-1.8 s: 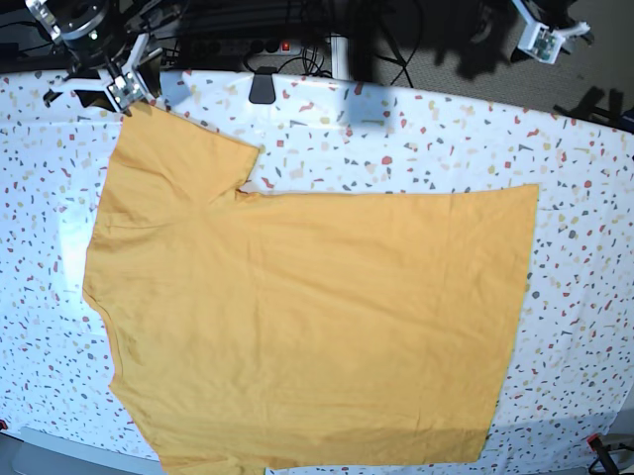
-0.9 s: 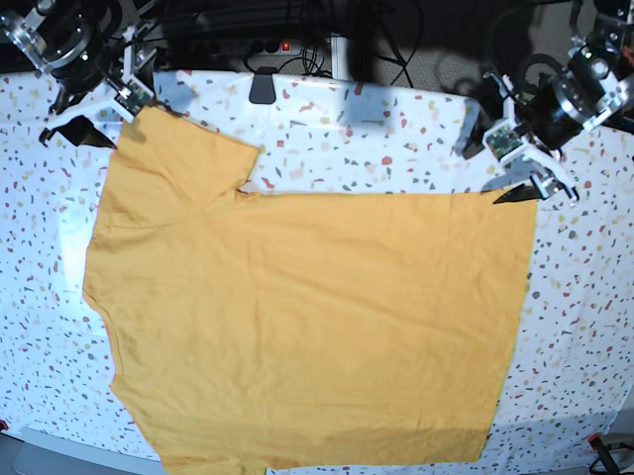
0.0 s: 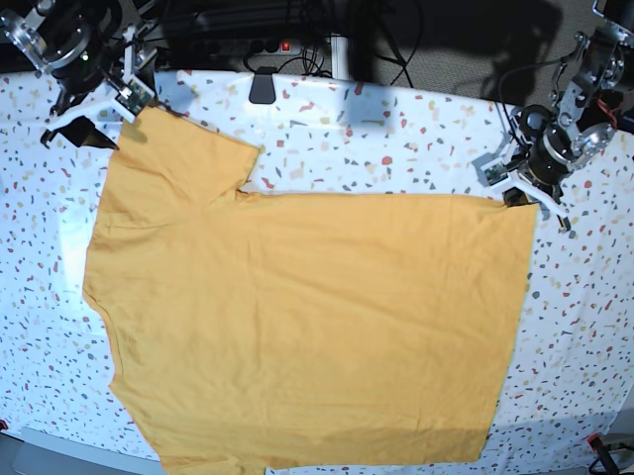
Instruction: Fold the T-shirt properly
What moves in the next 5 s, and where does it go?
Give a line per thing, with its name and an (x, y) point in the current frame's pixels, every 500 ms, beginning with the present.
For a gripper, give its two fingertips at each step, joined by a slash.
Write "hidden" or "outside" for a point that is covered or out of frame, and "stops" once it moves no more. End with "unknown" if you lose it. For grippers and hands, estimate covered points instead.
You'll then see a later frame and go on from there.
yellow T-shirt: (295, 313) (294, 313) (294, 313) (294, 314) (295, 318) (295, 330) (296, 351) (295, 367) (300, 370) stops
robot's left gripper: (510, 206)/(509, 205) (504, 209)/(503, 208) (504, 209)/(504, 209) (504, 209)/(504, 209) (504, 224)/(503, 223) (489, 276)/(488, 275) (488, 332)/(488, 331) (478, 355)/(477, 355) stops
robot's right gripper: (161, 96)/(133, 138) (157, 107)/(134, 147) (178, 102)/(161, 141) (174, 116)/(174, 118) (169, 163)/(168, 164) (172, 241)/(171, 242) (142, 336)/(141, 337) (135, 391)/(134, 391) (182, 394)/(181, 395) (173, 397)/(172, 398) (189, 399)/(162, 419)

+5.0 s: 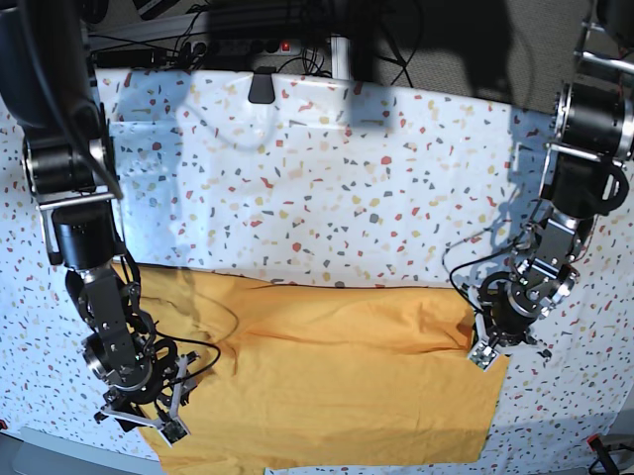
yellow T-shirt: (302, 370) (304, 370) (305, 370) (305, 370) (302, 358) (297, 330) (287, 293) (271, 262) (255, 236) (245, 229) (245, 228)
robot's left gripper: (479, 354)/(478, 354) (483, 379)/(475, 372) (502, 384)/(481, 381) (441, 330)/(421, 329) (437, 308)/(424, 306) (427, 261)/(413, 258) (430, 205)/(415, 201) (422, 167)/(407, 162) (416, 135)/(400, 130) (428, 165)/(413, 160) (434, 160)/(419, 155)
robot's right gripper: (189, 399)/(162, 419) (190, 391)/(162, 409) (195, 391)/(165, 402) (177, 321)/(149, 323) (182, 294)/(154, 297) (177, 247)/(148, 255) (169, 187)/(140, 201) (130, 139)/(100, 151) (101, 140)/(72, 154) (91, 142)/(62, 156) (91, 141)/(62, 156)

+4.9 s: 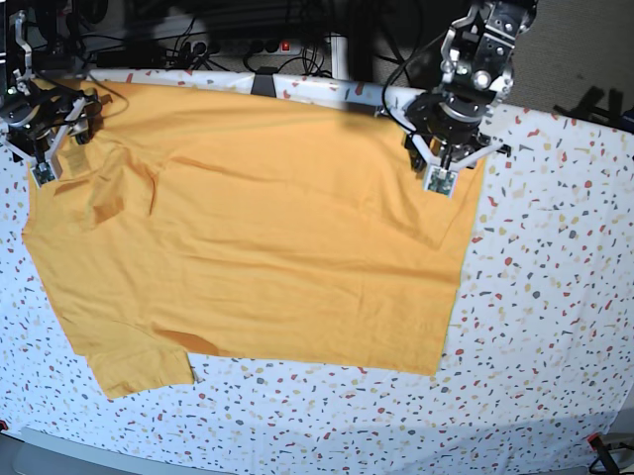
yellow T-shirt: (245, 229) (248, 224) (252, 220) stops
robot's left gripper: (432, 162)/(417, 156) (438, 142)/(423, 136) (438, 141)/(423, 135) (440, 138)/(425, 133) (456, 194)/(440, 188) (459, 330)/(440, 324) (475, 456)/(453, 450) (480, 473)/(461, 469) (504, 462)/(489, 459) (498, 357)/(481, 359) (488, 326)/(470, 328)
robot's right gripper: (91, 142)/(63, 156) (98, 152)/(68, 168) (99, 154)/(69, 171) (100, 158)/(70, 174) (98, 198)/(67, 213) (130, 279)/(98, 286) (133, 395)/(98, 397) (173, 450)/(135, 457) (218, 414)/(182, 427) (210, 359)/(176, 372) (211, 351)/(177, 367)

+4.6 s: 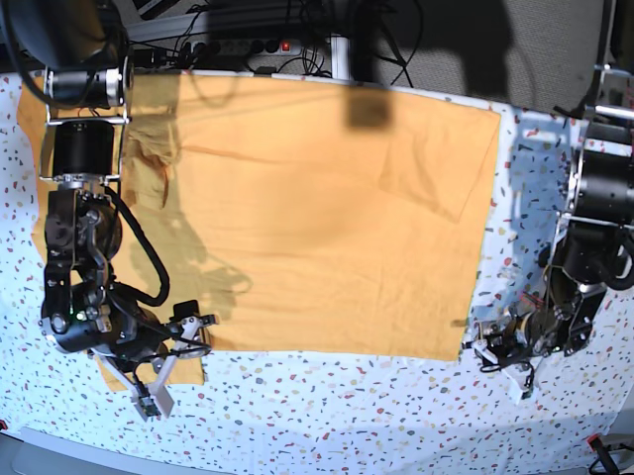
robot's left gripper: (495, 350)/(477, 352) (486, 326)/(469, 329) (478, 332)/(461, 334) (451, 335)/(433, 337) (458, 330)/(440, 330) (441, 329)/(434, 329) (438, 337)/(437, 337) stops
robot's right gripper: (209, 352)/(175, 366) (211, 351)/(177, 367) (211, 351)/(177, 367) (218, 350)/(185, 366) (222, 327)/(189, 343) (224, 314)/(191, 330) (172, 356)/(138, 366) (52, 320)/(26, 313) (69, 268)/(44, 264) (106, 278)/(80, 276) (84, 276)/(78, 276)

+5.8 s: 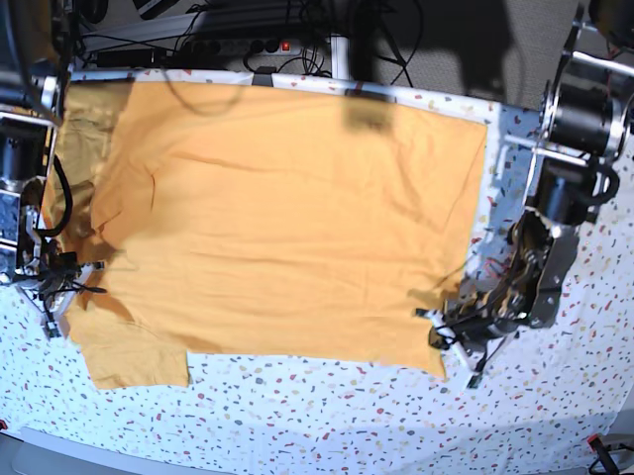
yellow T-shirt: (254, 225) (258, 210) (251, 194) (246, 187) (243, 183) (247, 183) (253, 184) (256, 185) (257, 186) (258, 186) (255, 176)
robot's left gripper: (432, 342)/(431, 342) (473, 330)/(472, 330) (468, 290)/(467, 290) (478, 260)/(460, 254) (484, 301)/(460, 295) (468, 274)/(443, 270) (459, 272)/(457, 271) (459, 271)/(457, 270) (460, 272)/(458, 272) (459, 293)/(457, 293) (456, 279)/(455, 278)
robot's right gripper: (88, 292)/(87, 292) (89, 265)/(88, 266) (70, 243)/(69, 244) (71, 217)/(46, 225) (71, 260)/(43, 264) (99, 299)/(70, 300) (101, 316)/(76, 315) (105, 303)/(82, 298) (94, 290)/(93, 289) (105, 314)/(104, 314) (110, 241)/(108, 242)

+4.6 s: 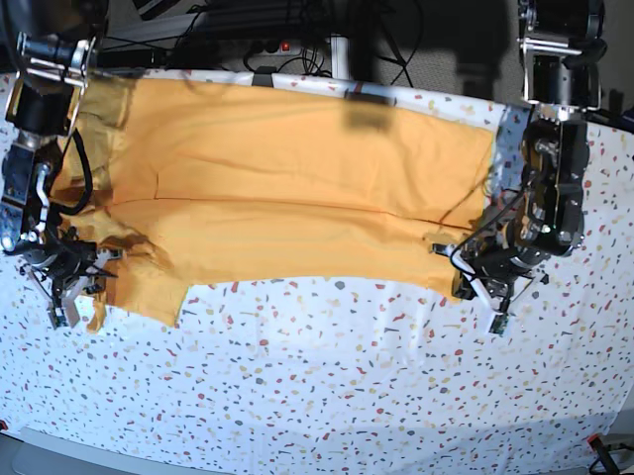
yellow T-shirt: (259, 186) (254, 174) (249, 161) (248, 155) (249, 154) (250, 153) (250, 152) (253, 151) (257, 150) (264, 182) (273, 220)
robot's left gripper: (456, 293)/(455, 292) (458, 271)/(456, 270) (465, 215)/(463, 214) (480, 209)/(479, 209) (495, 216)/(470, 203) (535, 237)/(507, 226) (510, 206)/(483, 196) (521, 212)/(494, 202) (470, 200)/(442, 188) (462, 189)/(438, 181) (473, 238)/(451, 234)
robot's right gripper: (110, 300)/(108, 300) (94, 236)/(93, 236) (36, 184)/(35, 184) (41, 146)/(40, 147) (53, 136)/(26, 146) (62, 183)/(35, 189) (93, 221)/(68, 230) (95, 218)/(69, 227) (112, 174)/(86, 179) (119, 171)/(97, 170) (150, 220)/(126, 223)

